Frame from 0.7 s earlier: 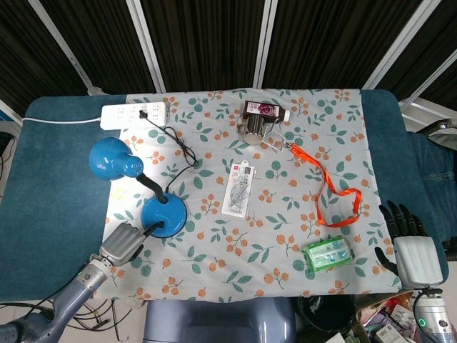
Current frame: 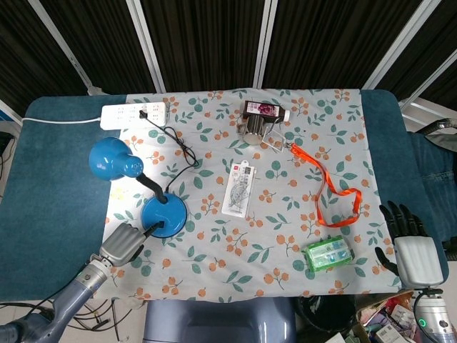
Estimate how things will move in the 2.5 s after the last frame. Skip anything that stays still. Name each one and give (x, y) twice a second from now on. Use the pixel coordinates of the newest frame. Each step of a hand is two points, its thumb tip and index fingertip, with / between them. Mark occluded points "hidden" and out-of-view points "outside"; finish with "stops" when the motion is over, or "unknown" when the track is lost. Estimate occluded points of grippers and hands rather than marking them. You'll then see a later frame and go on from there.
left robot hand: (142, 247)/(162, 224) (142, 247)/(162, 224) (143, 247)/(162, 224) (143, 245)/(161, 224) (137, 244)/(154, 215) (108, 245)/(116, 206)

